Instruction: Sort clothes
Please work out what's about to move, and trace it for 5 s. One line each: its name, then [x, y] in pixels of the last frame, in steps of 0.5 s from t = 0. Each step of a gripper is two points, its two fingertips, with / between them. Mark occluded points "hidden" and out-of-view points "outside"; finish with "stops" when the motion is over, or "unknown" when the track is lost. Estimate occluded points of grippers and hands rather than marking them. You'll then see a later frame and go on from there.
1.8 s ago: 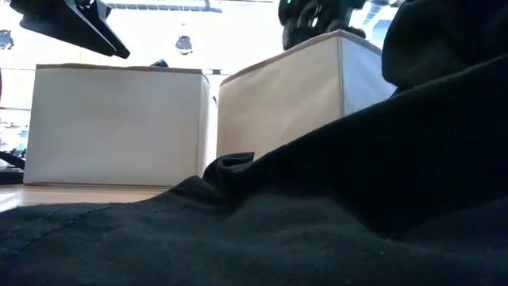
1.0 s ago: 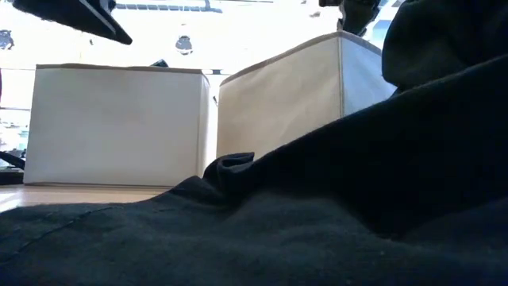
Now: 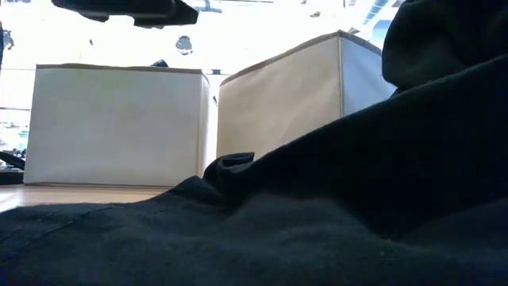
black garment: [317, 187] [317, 187] [314, 189] [309, 180] [279, 166] [213, 144] [196, 122] [243, 109] [205, 80] [167, 51] [151, 38]
left gripper: [175, 10]/[197, 17] [214, 29]/[236, 40] [219, 13]/[239, 33] [212, 5]/[235, 19] [208, 0]/[233, 11] outside outside outside outside outside outside

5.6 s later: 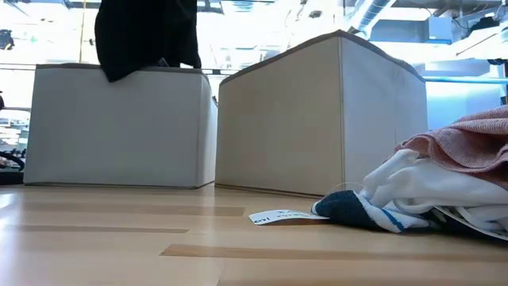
black garment: [147, 36] [155, 68] [136, 99] [133, 115] [123, 110] stops
crumpled white sock with tag: [479, 211] [479, 211] [479, 211] [479, 211] [479, 211] [479, 211] [479, 211] [476, 210] [473, 208] [470, 206] [463, 207]
left gripper: outside [161, 62]/[167, 60] [147, 95]/[154, 93] [151, 119]/[160, 117] [139, 93]/[152, 91] [131, 29]/[139, 29] [102, 10]/[108, 9] outside outside outside outside

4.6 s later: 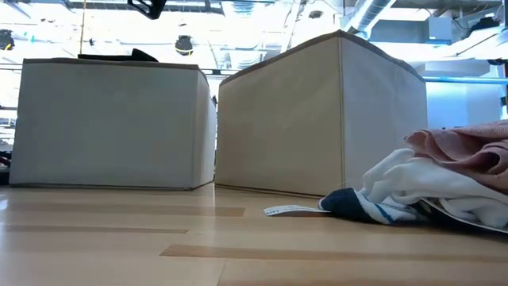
pink cloth: [470, 153] [463, 149] [438, 93] [421, 29] [422, 17] [391, 17] [348, 21] [334, 52] [334, 84] [325, 95] hidden
long white sock: [435, 183] [426, 184] [414, 185] [406, 186] stops
striped sock with dark toe: [406, 212] [399, 213] [388, 213] [383, 213] stops
crumpled white sock with tag: [470, 206] [459, 208] [441, 207] [429, 204] stops
right gripper: outside outside outside outside outside outside outside outside [319, 67]/[327, 67] [307, 90]/[315, 92] [302, 107]/[310, 110]

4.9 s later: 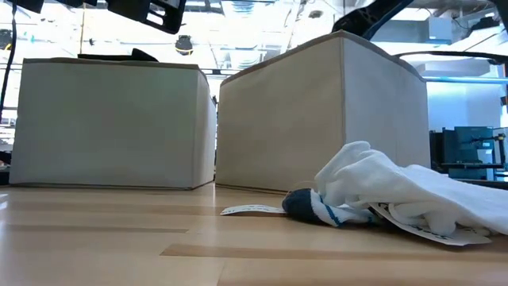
pink cloth: hidden hidden [306, 79] [261, 38] [208, 33] [184, 51] [175, 74] [163, 64] [151, 48] [152, 49] [156, 53]
left gripper: outside outside outside outside outside outside outside outside outside [140, 33]/[129, 32] [136, 44]/[127, 44]
right gripper: [302, 107]/[310, 110] [300, 94]/[308, 97] [297, 62]/[305, 64] outside outside [168, 21]/[175, 24] [170, 60]/[176, 63] [164, 54]/[170, 58] [149, 35]/[155, 39] [144, 24]/[151, 29] [157, 22]/[165, 29]

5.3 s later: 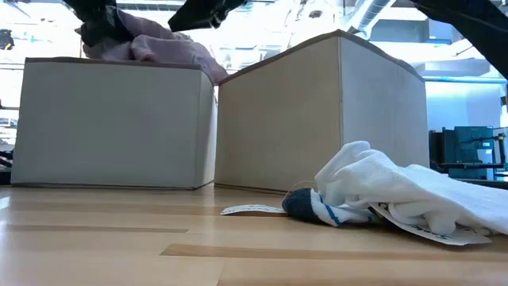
pink cloth: [152, 54] [152, 79] [152, 100] [159, 103] stops
long white sock: [406, 186] [406, 186] [406, 186] [406, 186] [406, 186] [406, 186] [406, 186] [407, 186] [408, 187] [408, 185] [418, 117]
left gripper: [132, 41]/[124, 44] [125, 74]/[126, 74] [123, 100]/[131, 98] [135, 91]/[147, 89] [129, 39]/[137, 39] outside outside outside [350, 176]/[359, 167] [356, 165]/[364, 157] outside

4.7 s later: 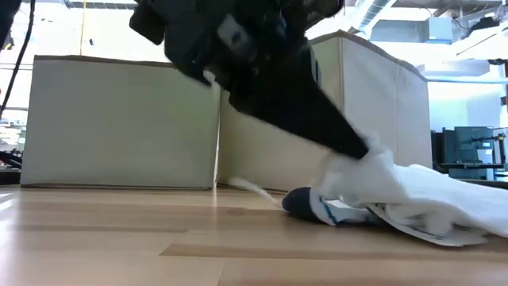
long white sock: [408, 184] [425, 71] [249, 68] [258, 64] [194, 48] [205, 36] [246, 17] [282, 22] [306, 36] hidden hidden
crumpled white sock with tag: [429, 204] [418, 200] [427, 200] stops
left gripper: [360, 157]/[367, 150] outside outside outside outside outside outside outside outside [183, 39]/[198, 39] [236, 126]/[268, 119]
right gripper: outside outside outside outside outside outside outside outside outside [315, 51]/[324, 53] [307, 75]/[320, 76]

